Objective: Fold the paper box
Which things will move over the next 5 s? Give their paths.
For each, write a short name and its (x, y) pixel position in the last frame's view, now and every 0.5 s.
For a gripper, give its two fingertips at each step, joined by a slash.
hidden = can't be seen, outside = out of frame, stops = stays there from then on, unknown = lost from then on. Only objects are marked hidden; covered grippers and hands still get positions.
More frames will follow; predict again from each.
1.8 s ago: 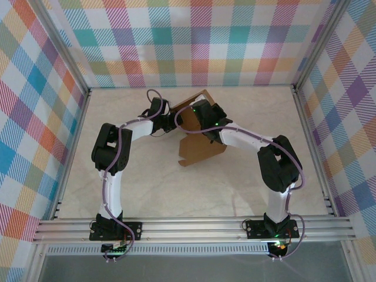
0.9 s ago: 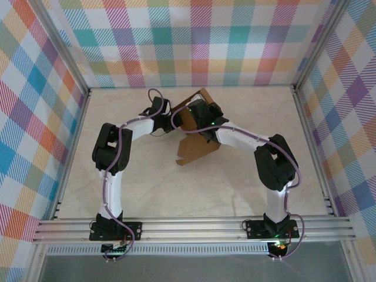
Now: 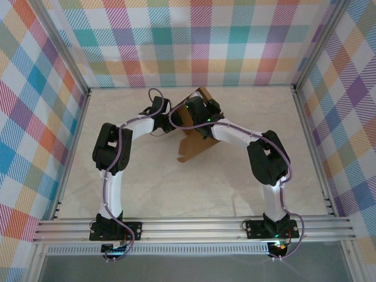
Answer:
brown cardboard box: (197, 122) (197, 120) (198, 120) (199, 120) (199, 120) (200, 120) (202, 122) (205, 126) stops
robot's right gripper: (210, 107)/(213, 104) (212, 103)/(212, 103) (212, 102)/(212, 102) (211, 103)/(213, 101) (211, 104)/(214, 101) (210, 106)/(215, 101) (206, 111)/(216, 101) (205, 103)/(223, 93) (221, 110)/(233, 106) (214, 109)/(222, 106) (216, 107)/(223, 103)

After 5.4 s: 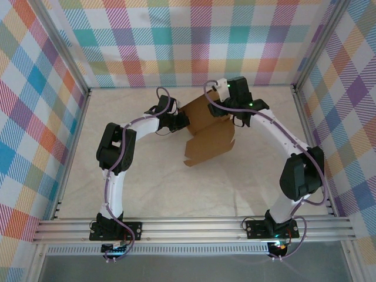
brown cardboard box: (207, 127) (207, 127) (207, 126) (207, 126) (207, 125) (207, 124) (206, 125) (204, 129) (202, 132) (183, 146) (177, 151)
robot's left gripper: (189, 124)/(189, 124) (189, 124)/(190, 124) (189, 124)/(189, 124) (188, 125)/(188, 125) (187, 126)/(187, 125) (187, 126)/(187, 125) (187, 126)/(187, 126) (188, 125)/(189, 125) (182, 124)/(183, 124) (161, 135)/(162, 135) (159, 139)/(169, 143)
robot's right gripper: (212, 106)/(224, 100) (214, 105)/(222, 101) (213, 105)/(220, 100) (217, 103)/(219, 101) (215, 103)/(218, 99) (217, 99)/(217, 99) (215, 101)/(218, 97) (203, 110)/(218, 95) (214, 105)/(234, 99) (210, 117)/(228, 114) (208, 121)/(225, 118)

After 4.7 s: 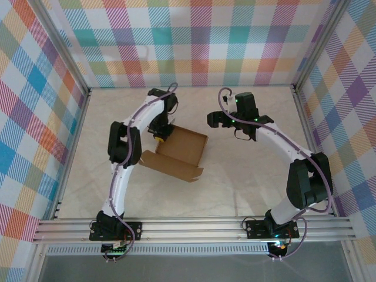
brown cardboard box: (176, 152) (178, 150) (180, 149) (184, 145) (195, 133) (202, 125) (190, 120) (186, 117) (186, 117) (189, 121) (192, 125)
robot's left gripper: (161, 141)/(162, 142) (159, 133)/(174, 138) (127, 112)/(149, 113) (111, 114)/(135, 111) (122, 113)/(145, 110) (135, 121)/(156, 118) (134, 133)/(153, 124) (157, 139)/(173, 131) (170, 139)/(179, 136) (173, 143)/(175, 143) (172, 149)/(172, 149)
robot's right gripper: (210, 118)/(227, 115) (202, 124)/(218, 119) (188, 132)/(200, 124) (183, 133)/(194, 127) (220, 127)/(233, 127) (233, 138)/(244, 140) (203, 147)/(214, 147) (198, 144)/(212, 141) (203, 147)/(217, 145) (207, 141)/(221, 139) (217, 131)/(232, 130)

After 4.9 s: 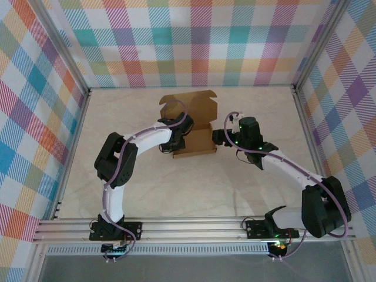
brown cardboard box: (192, 125) (193, 126) (194, 127) (194, 128) (193, 129) (193, 130) (192, 135) stops
robot's left gripper: (171, 147)/(172, 147) (167, 149)/(179, 150) (157, 128)/(178, 129) (148, 125)/(166, 122) (150, 126)/(168, 123) (150, 126)/(168, 123) (154, 105)/(170, 111) (159, 117)/(164, 123) (161, 119)/(163, 122) (164, 119)/(165, 121) (165, 121)/(165, 121)
robot's right gripper: (215, 132)/(230, 131) (223, 122)/(238, 119) (219, 108)/(228, 100) (218, 106)/(220, 103) (215, 109)/(216, 107) (216, 110)/(216, 110) (215, 117)/(215, 117) stops

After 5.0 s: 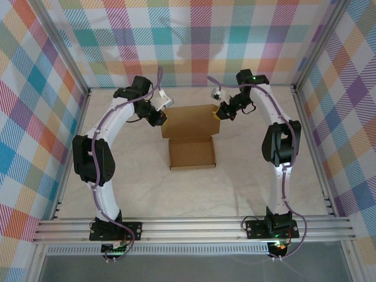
brown cardboard box: (192, 137) (192, 127) (190, 120) (191, 121) (193, 126) (194, 132) (195, 136) (200, 137) (205, 137) (208, 135) (211, 133)
robot's left gripper: (165, 121)/(165, 121) (166, 112)/(166, 112) (166, 104)/(166, 104) (172, 106)/(172, 106) (173, 113)/(173, 113) (175, 121)/(175, 121) (175, 125)/(175, 125) (180, 125)/(180, 125) (182, 126)/(182, 126) (185, 122)/(185, 122) (186, 122)/(186, 122)
robot's right gripper: (214, 117)/(215, 117) (214, 109)/(214, 109) (210, 103)/(210, 103) (212, 110)/(212, 110) (213, 114)/(213, 114) (215, 122)/(216, 122) (210, 126)/(216, 126) (205, 126)/(225, 125) (221, 135)/(238, 136) (230, 135)/(247, 129) (238, 121)/(250, 113)

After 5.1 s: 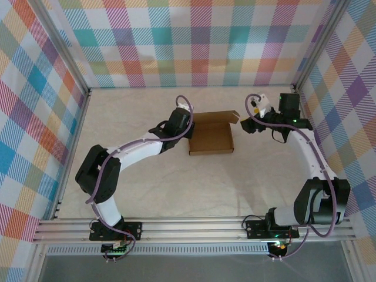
robot's left gripper: (186, 122)/(186, 122) (185, 120)/(185, 120) (186, 120)/(186, 120) (186, 120)/(186, 120) (186, 120)/(186, 120) (185, 115)/(185, 115) (188, 115)/(188, 115) (189, 114)/(189, 114) (189, 118)/(189, 118) (187, 121)/(187, 121) (185, 123)/(185, 123)
robot's right gripper: (241, 121)/(253, 112) (236, 119)/(242, 108) (233, 115)/(234, 111) (233, 117)/(235, 114) (234, 116)/(234, 116) (231, 114)/(231, 113) (232, 118)/(233, 118) (231, 119)/(231, 119) (229, 125)/(229, 125) (227, 130)/(227, 130) (216, 134)/(228, 135)

